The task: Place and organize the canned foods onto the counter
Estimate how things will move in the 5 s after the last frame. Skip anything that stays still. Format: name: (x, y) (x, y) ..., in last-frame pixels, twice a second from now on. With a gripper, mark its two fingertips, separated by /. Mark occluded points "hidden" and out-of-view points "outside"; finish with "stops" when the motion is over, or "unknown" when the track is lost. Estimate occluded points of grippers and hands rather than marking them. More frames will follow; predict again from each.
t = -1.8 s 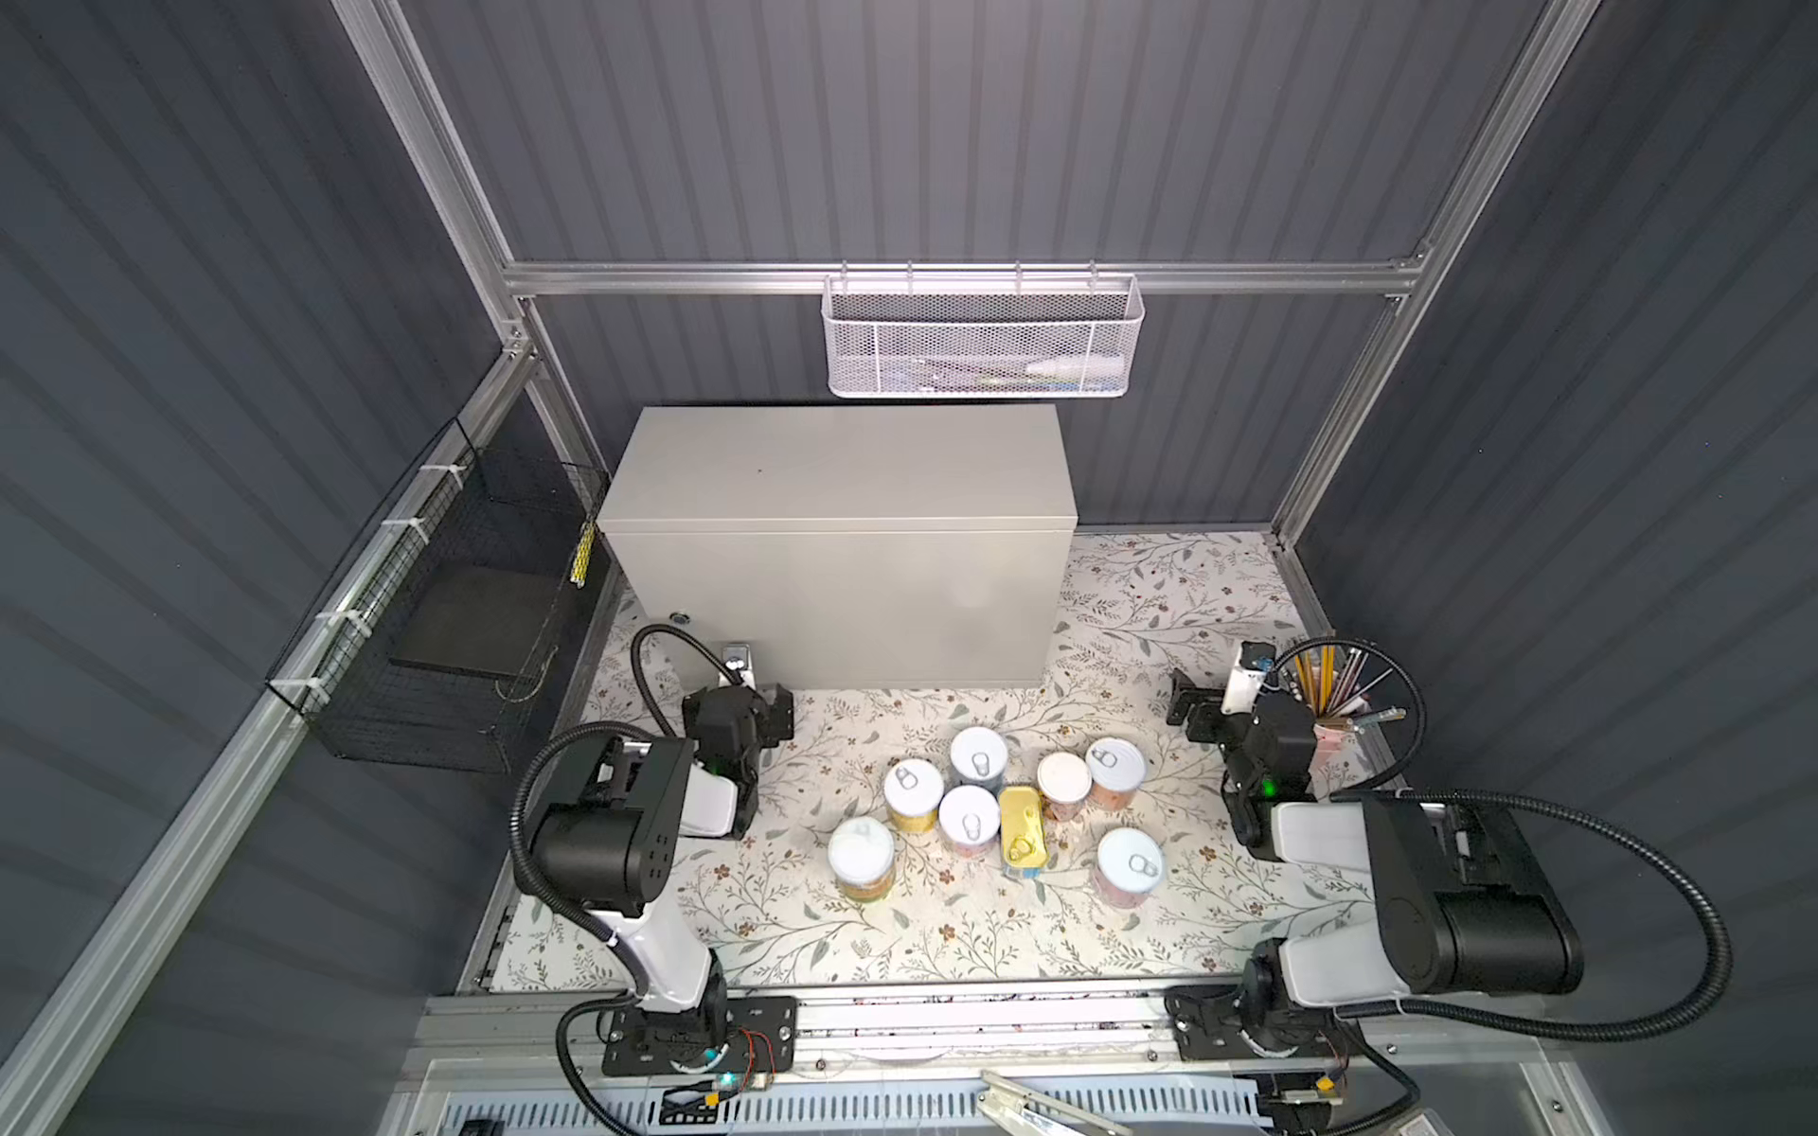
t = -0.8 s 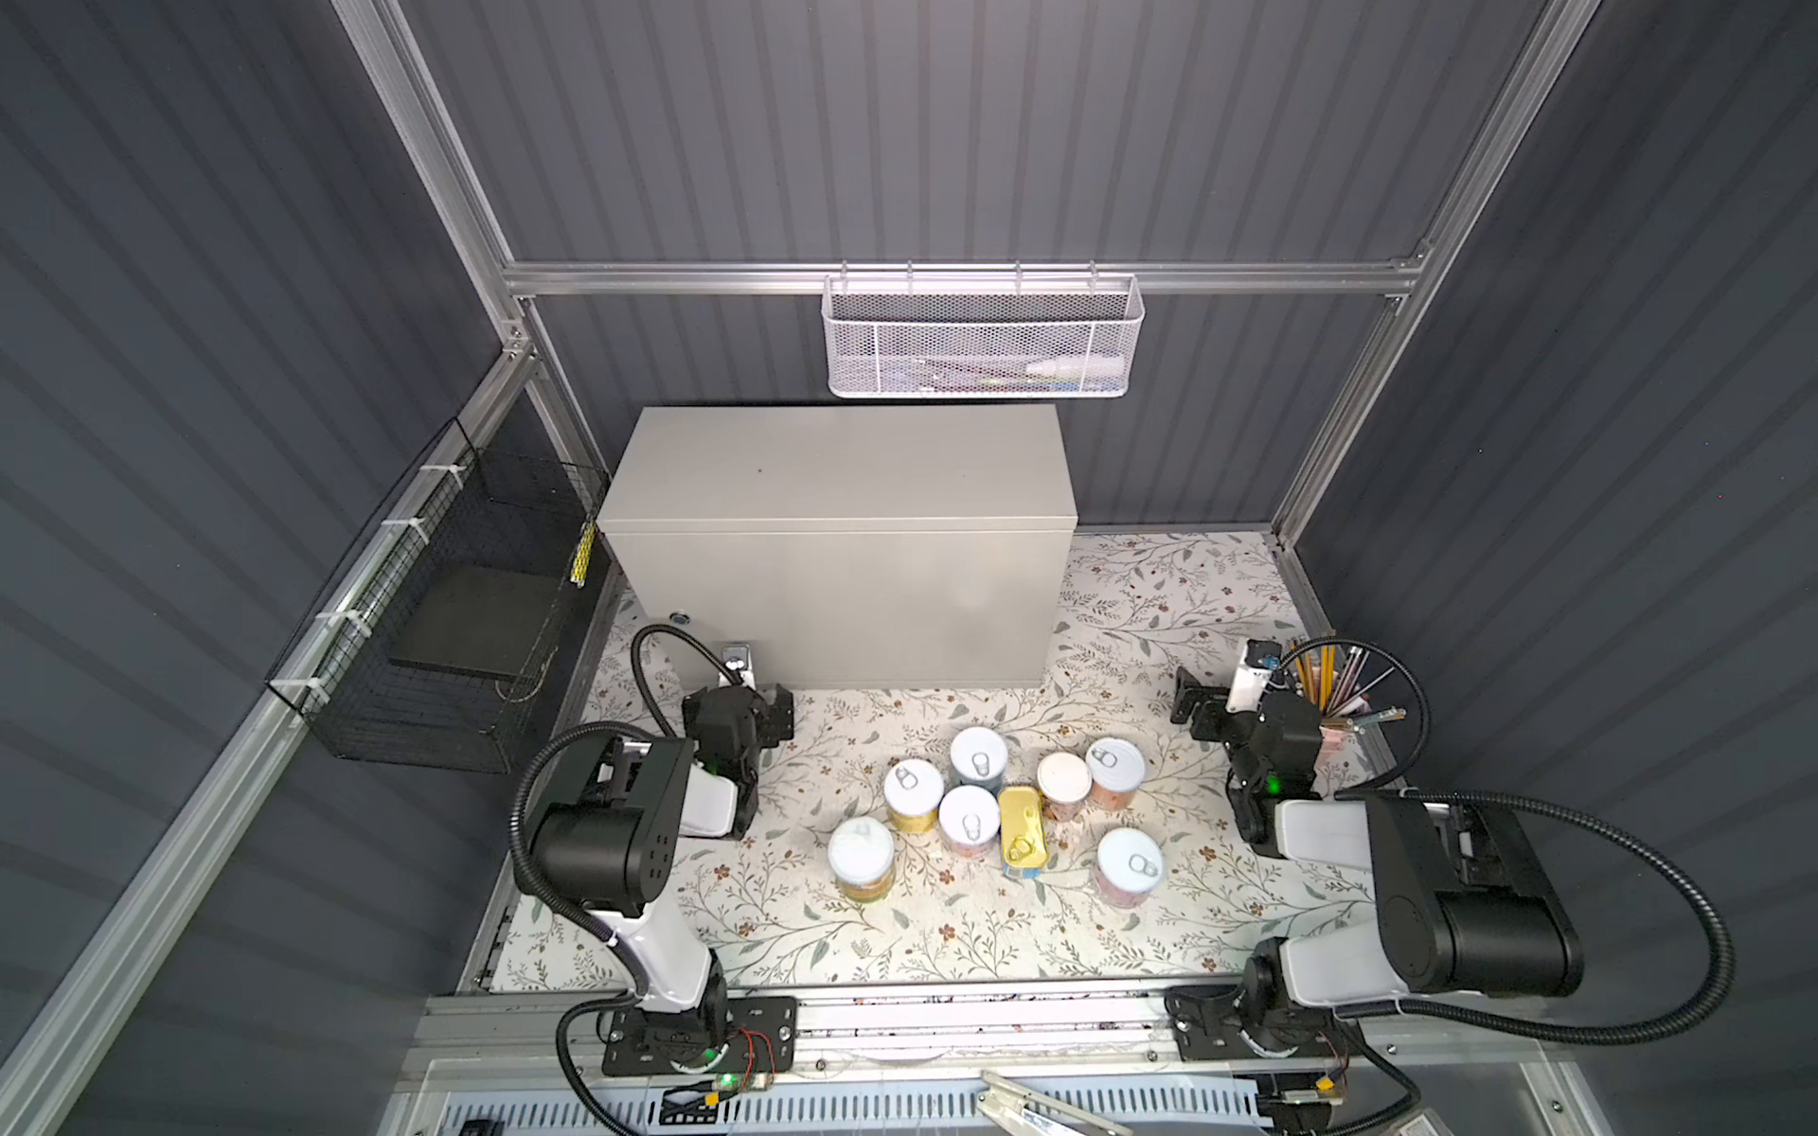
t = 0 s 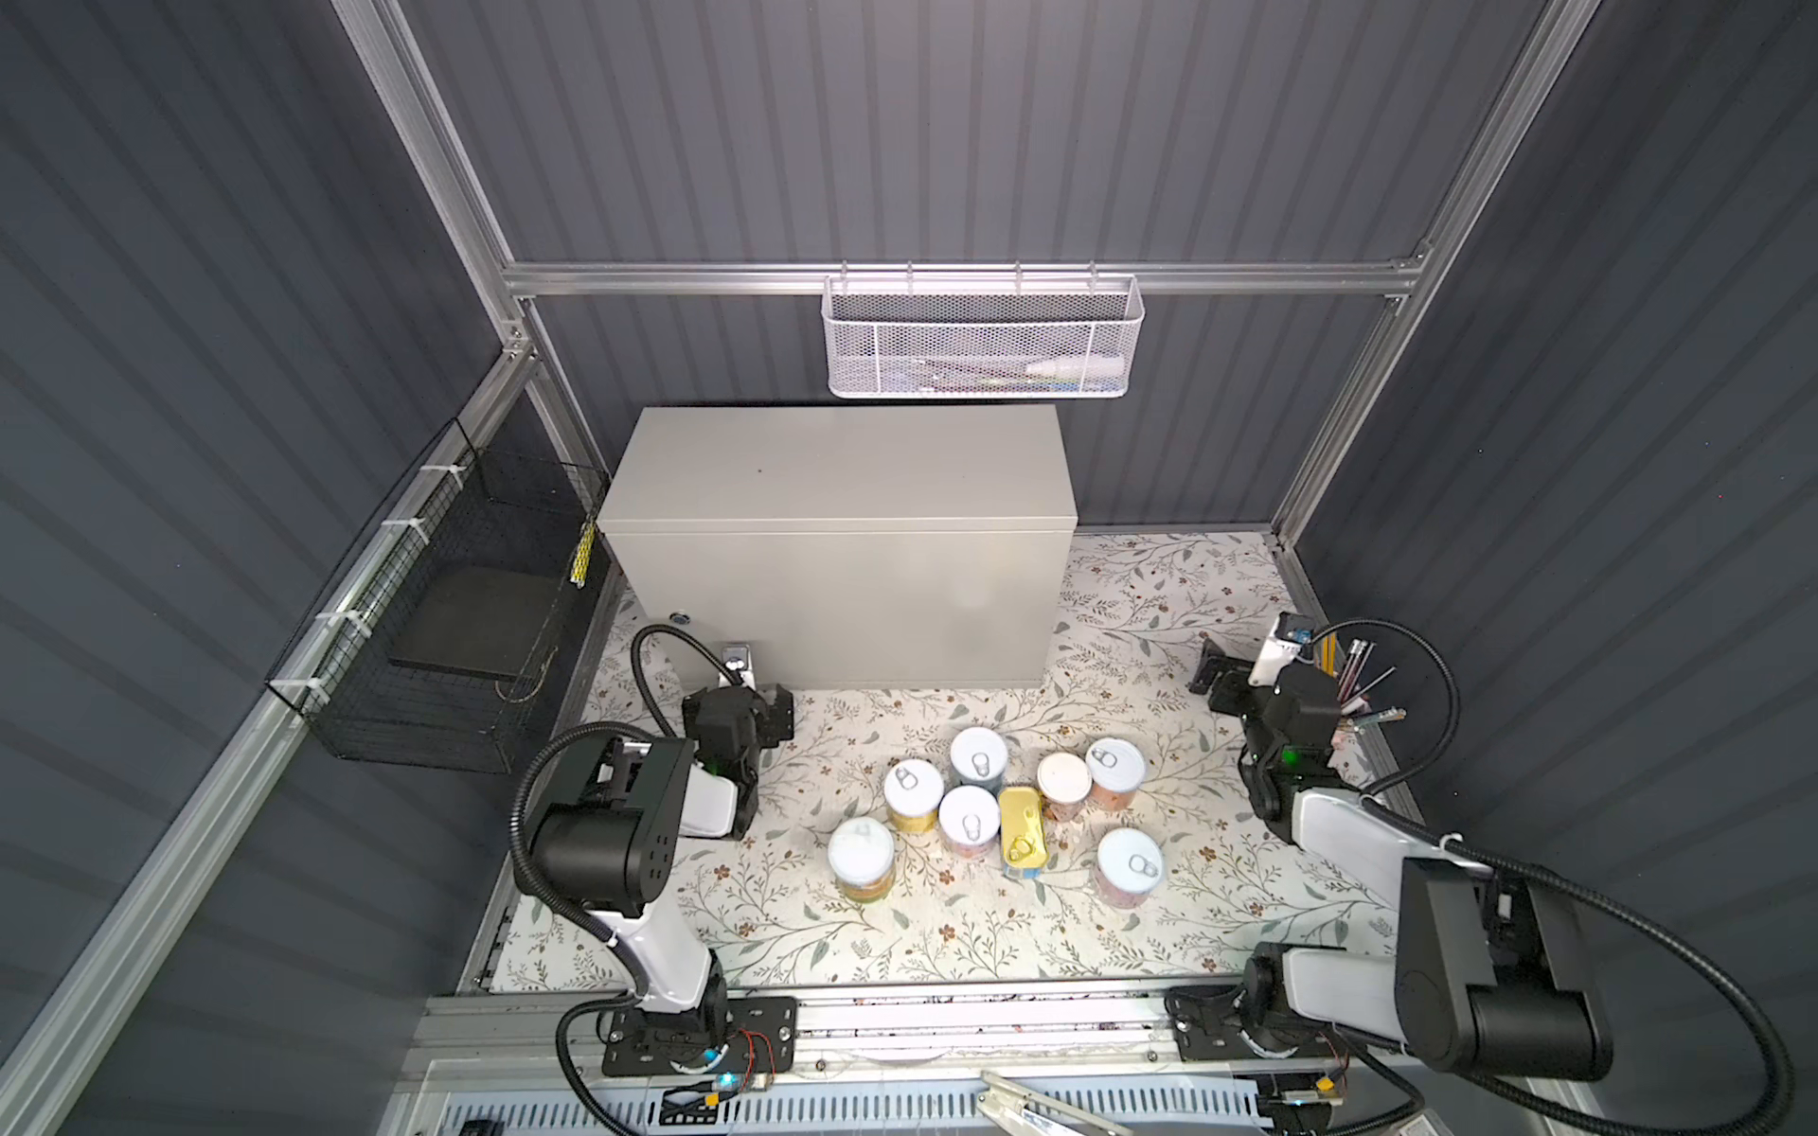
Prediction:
pink round can: (1128, 866) (1128, 866) (1128, 866) (1128, 866) (1128, 866) (1128, 866) (1127, 866) (1121, 866) (1116, 866) (1111, 861) (1094, 846)
robot's left gripper: (708, 691)/(775, 688) (708, 692)/(775, 689) (702, 682)/(771, 678) (720, 679)/(790, 676) (714, 709)/(788, 696) (735, 715)/(812, 709) (775, 714)/(850, 723) (788, 711)/(863, 722) (792, 712)/(866, 723) (800, 711)/(874, 723) (827, 723)/(898, 744)
robot's right gripper: (1205, 642)/(1278, 657) (1223, 638)/(1293, 665) (1182, 668)/(1254, 690) (1146, 683)/(1219, 693) (1102, 759)/(1176, 759) (1099, 820)/(1177, 821) (1094, 858)/(1174, 860) (1087, 864)/(1154, 867) (1088, 865)/(1149, 868) (1082, 859)/(1142, 863) (1066, 849)/(1123, 851)

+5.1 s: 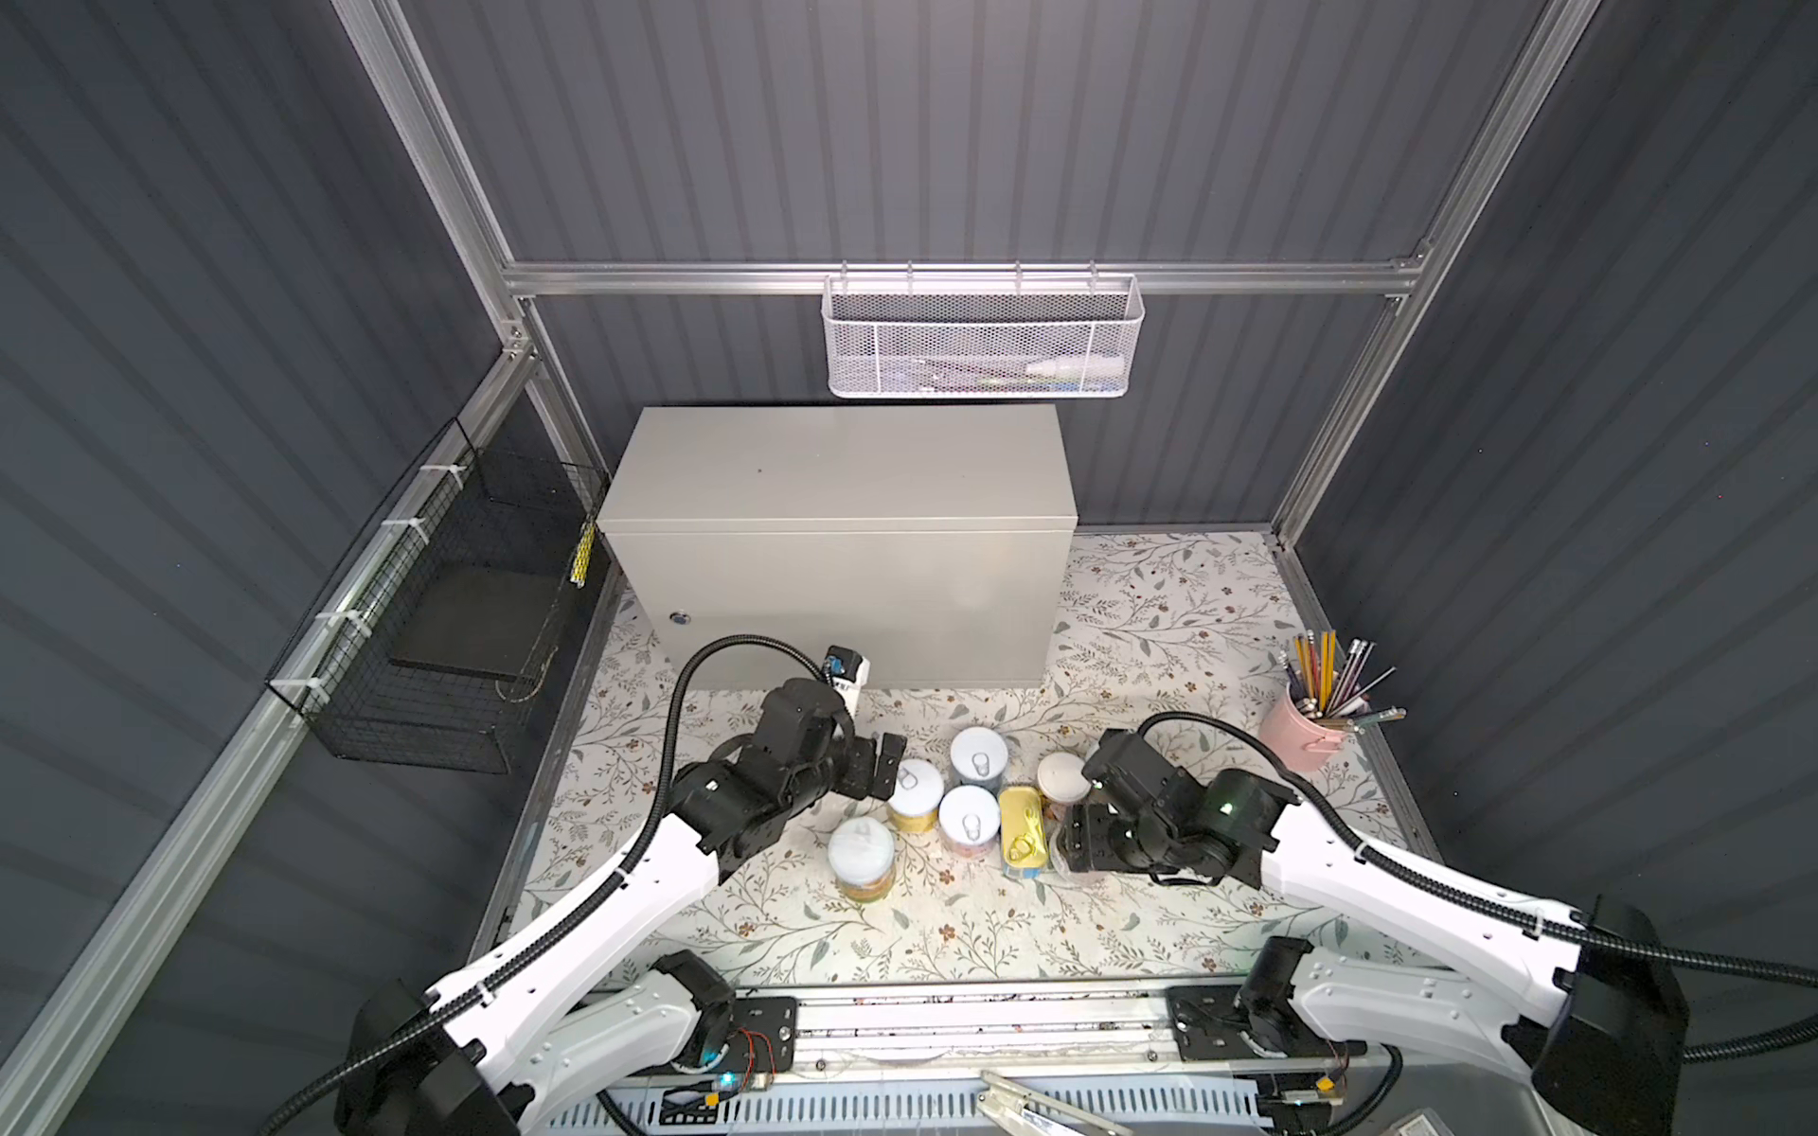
pink round can: (1091, 843) (1064, 820) (1058, 801) (1054, 791) (1054, 787) (1054, 787) (1054, 787) (1054, 787) (1048, 778) (1029, 739) (1015, 675)
robot's left gripper: (833, 722)/(905, 744) (888, 739)/(948, 777) (951, 744)/(993, 796) (999, 756)/(1026, 808) (1025, 757)/(1051, 812) (1035, 762)/(1058, 813) (1041, 767)/(1062, 815) (1037, 765)/(1063, 807) (1024, 757)/(1057, 795) (997, 738)/(1036, 772) (990, 651)/(1039, 684)
robot's right gripper: (1060, 843)/(1118, 845) (1048, 801)/(1100, 808) (1044, 783)/(1091, 792) (1032, 777)/(1075, 786) (1027, 775)/(1068, 785) (1025, 777)/(1064, 790) (1026, 779)/(1066, 793) (1026, 779)/(1066, 792) (1037, 774)/(1080, 788) (1047, 801)/(1092, 815) (1067, 796)/(1108, 796)

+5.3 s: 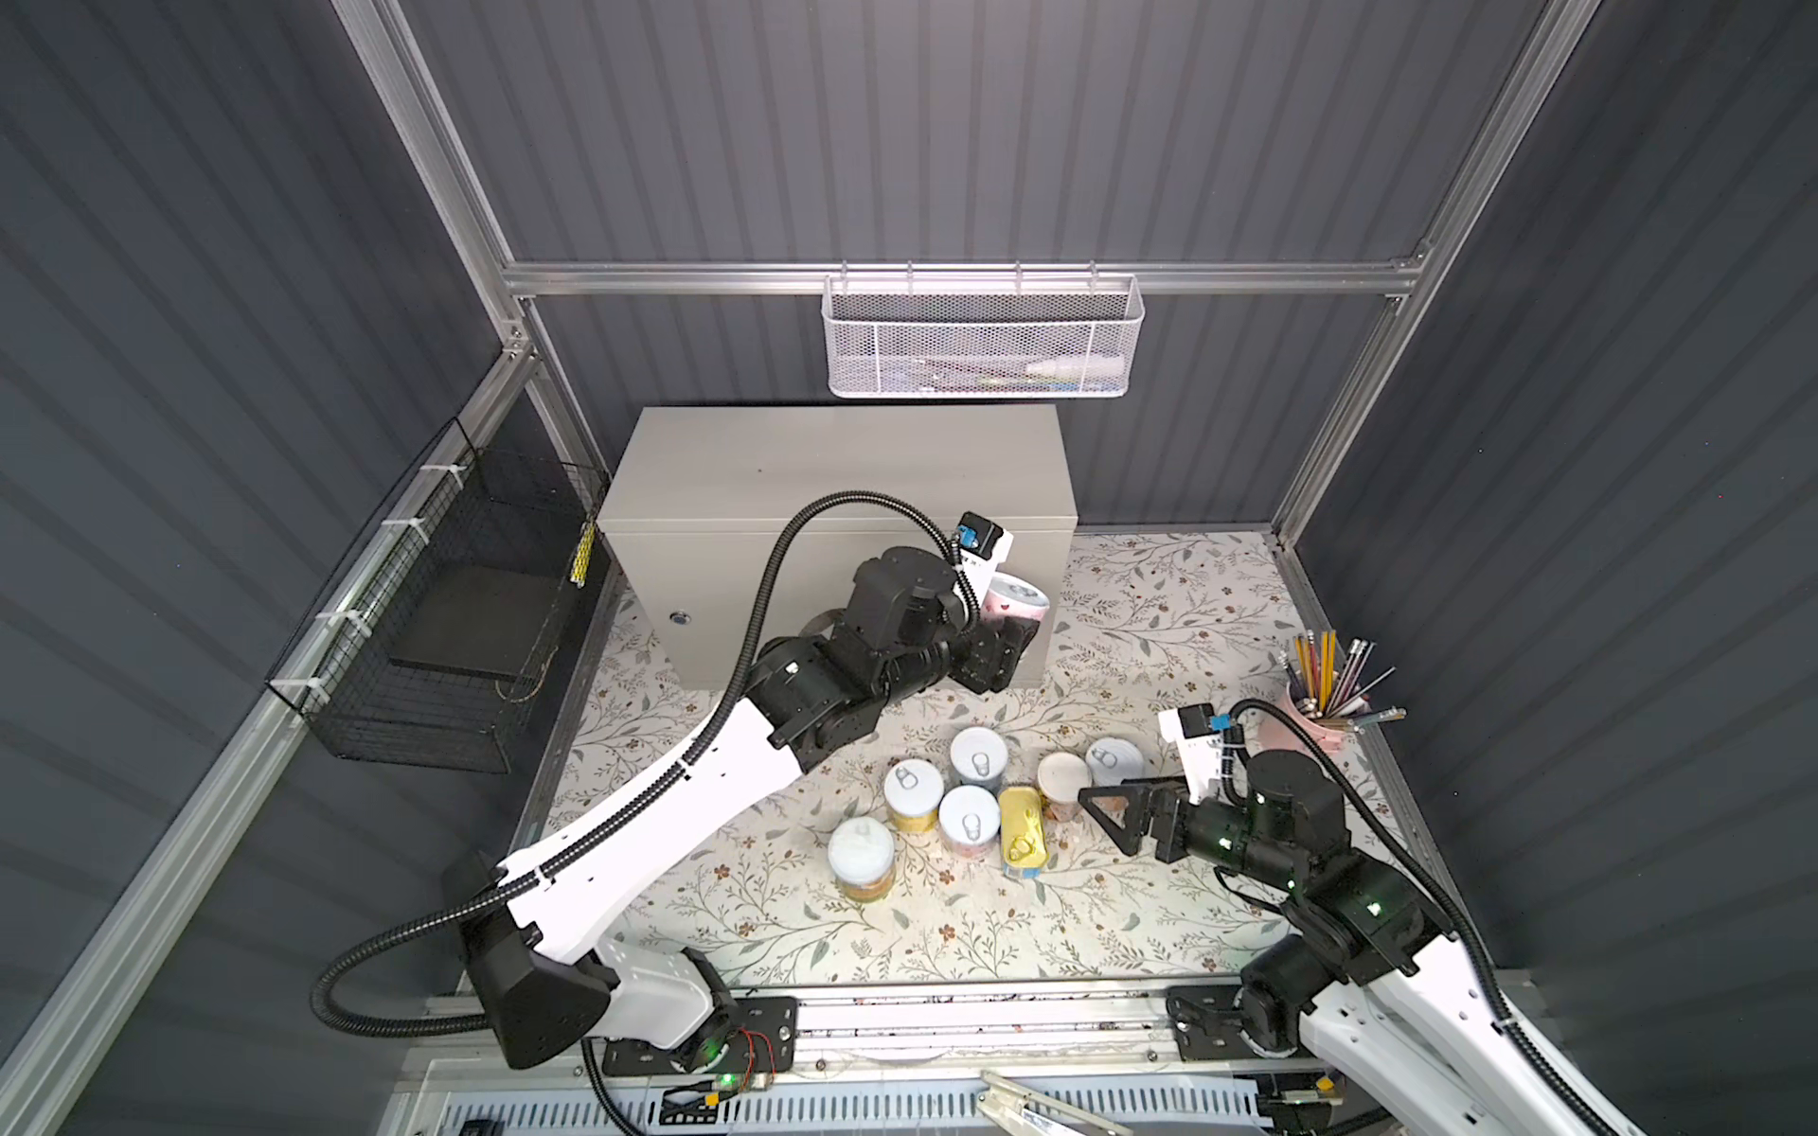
pink round can: (1011, 613) (983, 512) (899, 431) (892, 407) (949, 409) (1017, 415) stops
robot's left gripper: (979, 596)/(1035, 626) (971, 500)/(1035, 528) (878, 405)/(941, 416) (852, 408)/(909, 414) (929, 396)/(978, 405) (982, 401)/(1043, 420) (953, 411)/(1021, 429) (900, 432)/(977, 451) (850, 535)/(929, 552) (847, 612)/(920, 628) (864, 637)/(933, 654)
robot's right gripper: (1080, 795)/(1122, 787) (1078, 805)/(1121, 788) (1079, 808)/(1124, 790) (1074, 795)/(1124, 781) (1078, 784)/(1131, 772) (1083, 782)/(1138, 777) (1090, 776)/(1149, 775) (1091, 781)/(1155, 780) (1033, 812)/(1095, 802) (1015, 816)/(1081, 807) (1015, 845)/(1078, 839)

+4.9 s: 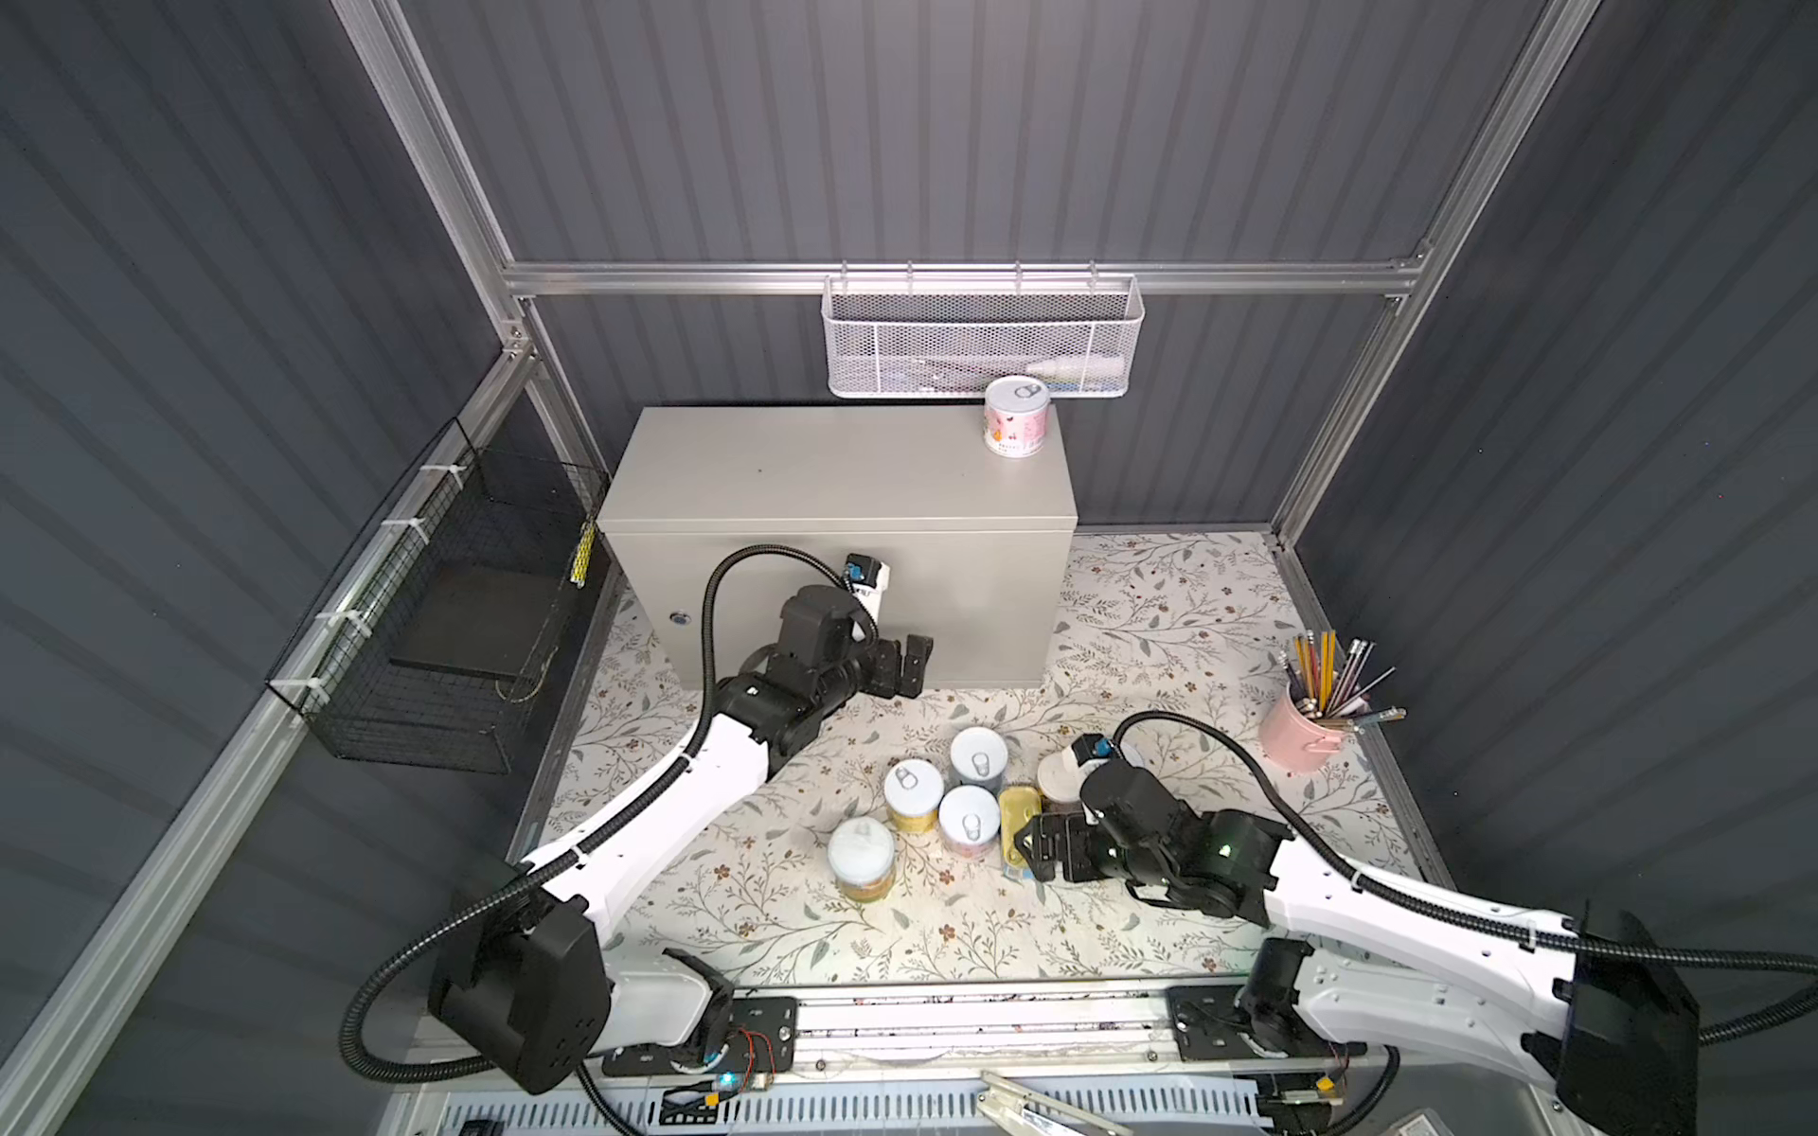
blue rectangular tin with gold lid: (1023, 832) (1023, 832) (1023, 832) (1023, 832) (1023, 832) (1027, 829) (1032, 825) (1034, 821) (1037, 804) (1057, 787) (1059, 746)
robot's left gripper: (862, 628)/(931, 645) (867, 647)/(934, 663) (871, 658)/(937, 674) (870, 665)/(936, 681) (871, 666)/(936, 681) (871, 674)/(935, 687) (874, 674)/(939, 687) (875, 674)/(939, 686) (877, 677)/(940, 690) (874, 690)/(937, 703) (874, 694)/(936, 706)
robot's right gripper: (1016, 841)/(1081, 834) (1005, 866)/(1063, 857) (995, 859)/(1048, 851) (998, 857)/(1046, 850) (1007, 853)/(1055, 845) (1015, 847)/(1063, 839) (1016, 847)/(1062, 838) (1018, 843)/(1058, 834) (1022, 827)/(1063, 820) (1043, 812)/(1085, 806) (1042, 776)/(1085, 769)

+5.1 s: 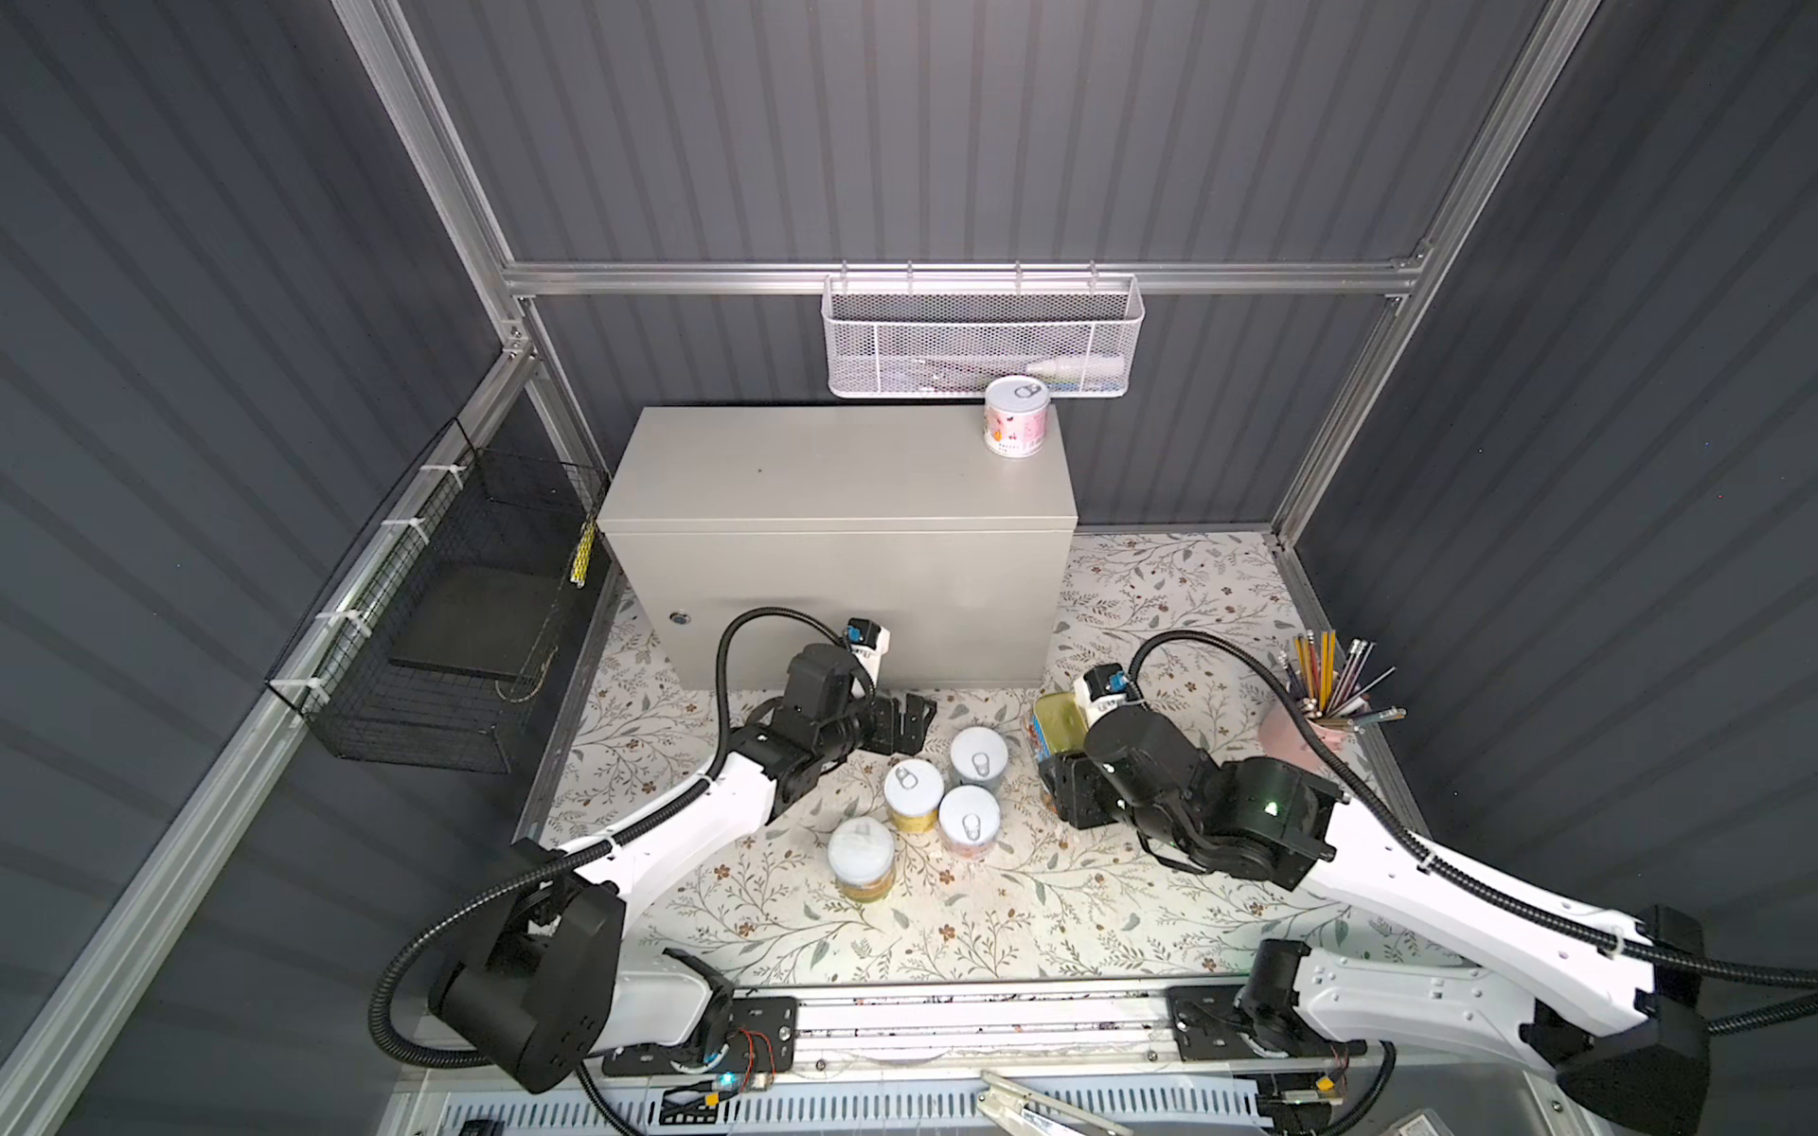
blue rectangular tin with gold lid: (1060, 738) (1099, 665) (1096, 574) (1060, 491) (1045, 477) stops
robot's left gripper: (872, 696)/(935, 708) (866, 712)/(928, 728) (856, 719)/(920, 736) (859, 716)/(922, 732) (859, 716)/(922, 732) (858, 718)/(921, 734) (858, 719)/(921, 735) (859, 719)/(921, 735) (864, 724)/(925, 738) (883, 724)/(941, 737) (895, 729)/(951, 744)
robot's right gripper: (1042, 767)/(1085, 760) (1082, 697)/(1125, 696) (1079, 604)/(1125, 598) (1045, 519)/(1089, 506) (1031, 503)/(1074, 489) (1025, 490)/(1066, 479) (1013, 481)/(1067, 467) (1021, 478)/(1094, 458) (1087, 551)/(1168, 531) (1104, 700)/(1180, 699) (1104, 741)/(1178, 746)

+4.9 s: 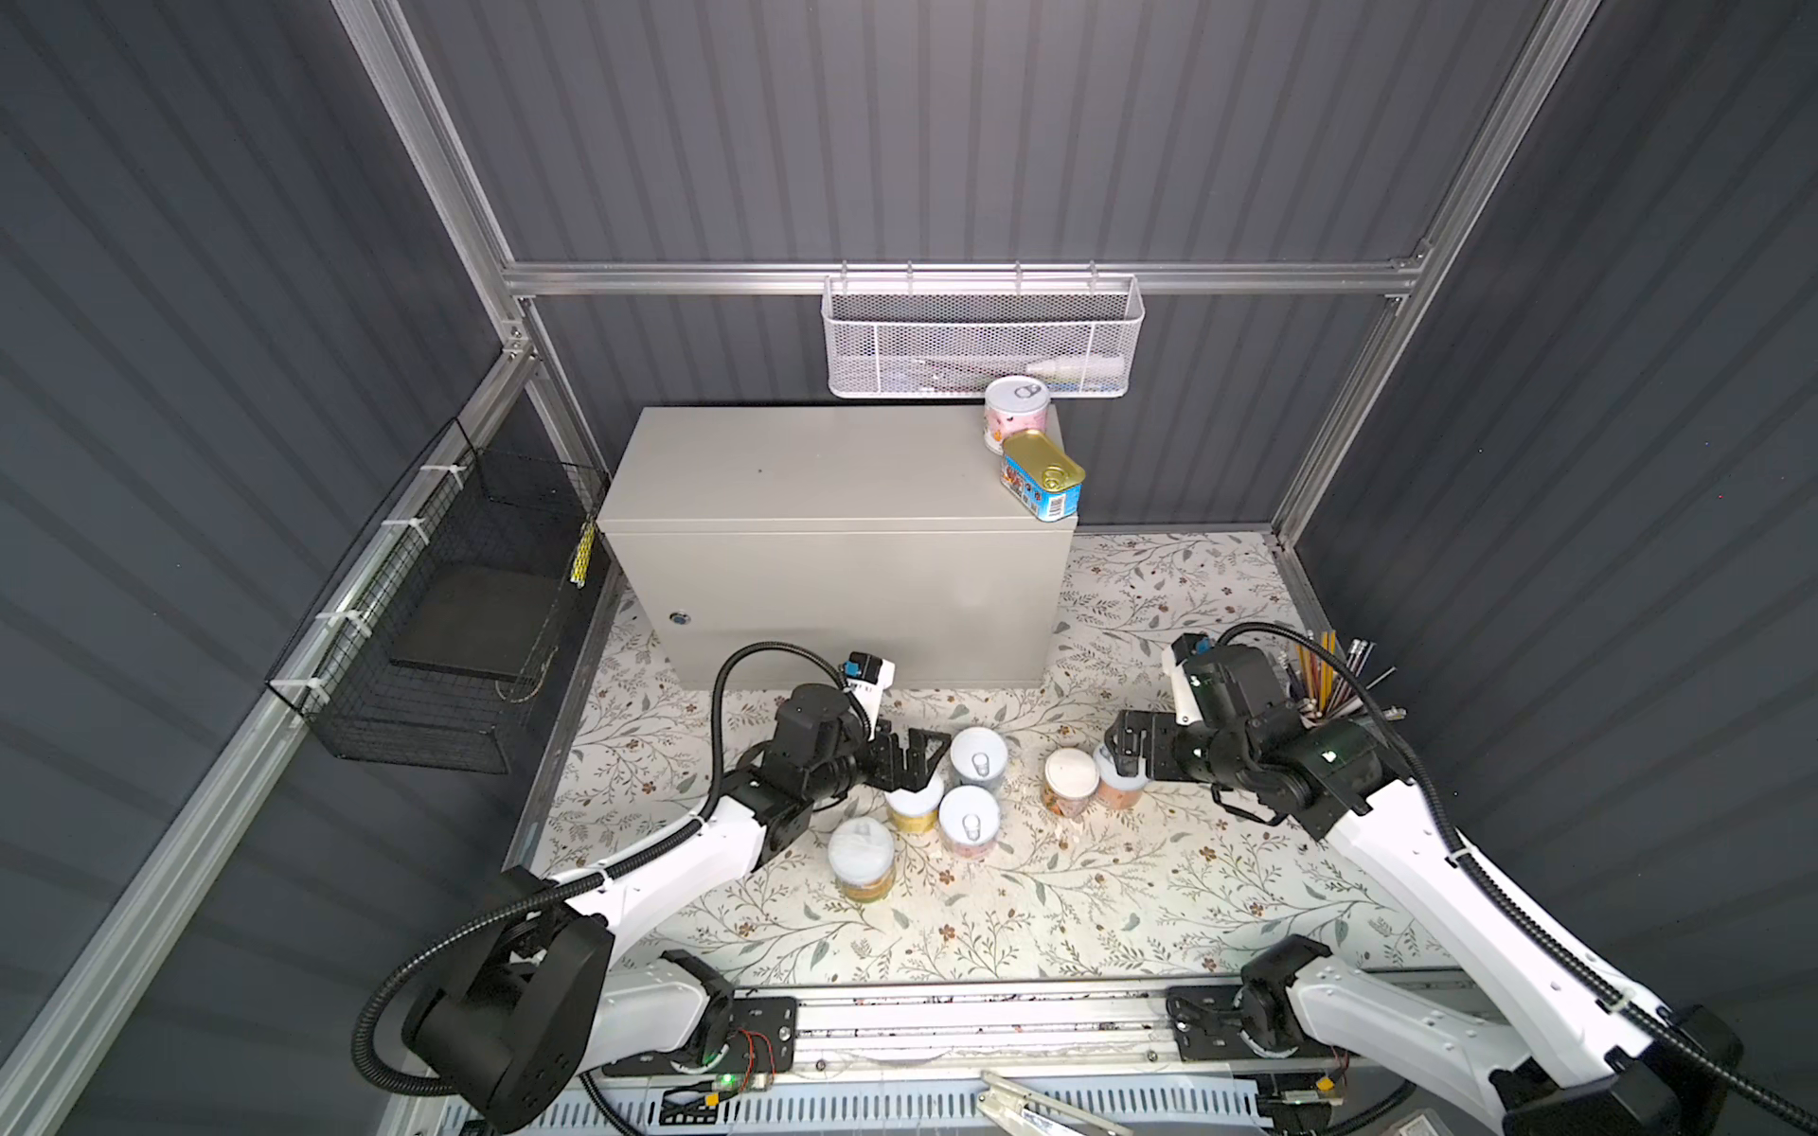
robot's left gripper: (893, 726)/(949, 741) (914, 741)/(970, 759) (933, 750)/(989, 775) (927, 739)/(984, 766) (925, 741)/(983, 768) (925, 746)/(982, 773) (925, 748)/(982, 775) (926, 749)/(983, 776) (927, 749)/(984, 776) (931, 747)/(987, 774) (954, 740)/(1009, 772)
robot's right gripper: (1106, 738)/(1181, 742) (1096, 773)/(1166, 778) (1093, 784)/(1161, 794) (1105, 782)/(1167, 793) (1094, 782)/(1157, 787) (1092, 761)/(1152, 764) (1091, 762)/(1150, 765) (1088, 769)/(1149, 769) (1090, 765)/(1146, 766) stops

